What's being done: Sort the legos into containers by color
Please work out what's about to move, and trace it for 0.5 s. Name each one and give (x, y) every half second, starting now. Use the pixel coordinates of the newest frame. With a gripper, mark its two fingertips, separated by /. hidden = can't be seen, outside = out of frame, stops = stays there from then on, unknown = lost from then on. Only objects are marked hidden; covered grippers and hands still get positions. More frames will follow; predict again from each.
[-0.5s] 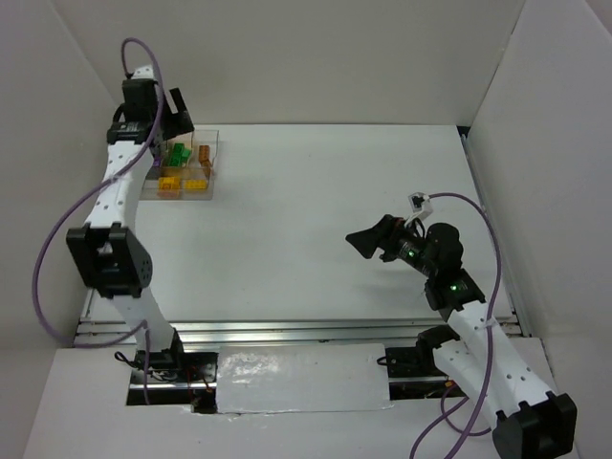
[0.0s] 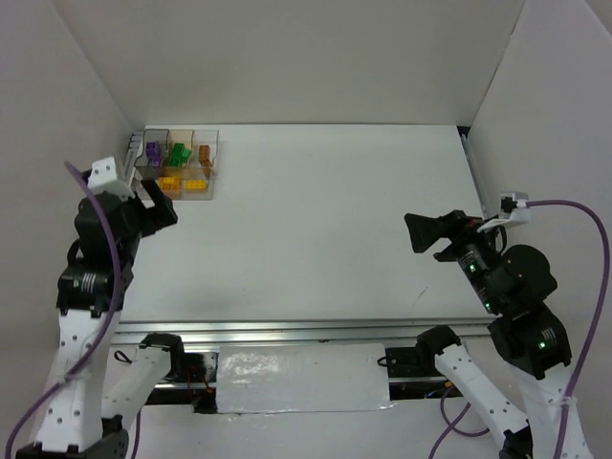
left gripper: (146, 180)/(130, 193) (136, 234)/(120, 249)
right gripper: (405, 215)/(410, 219) (443, 244)/(448, 247)

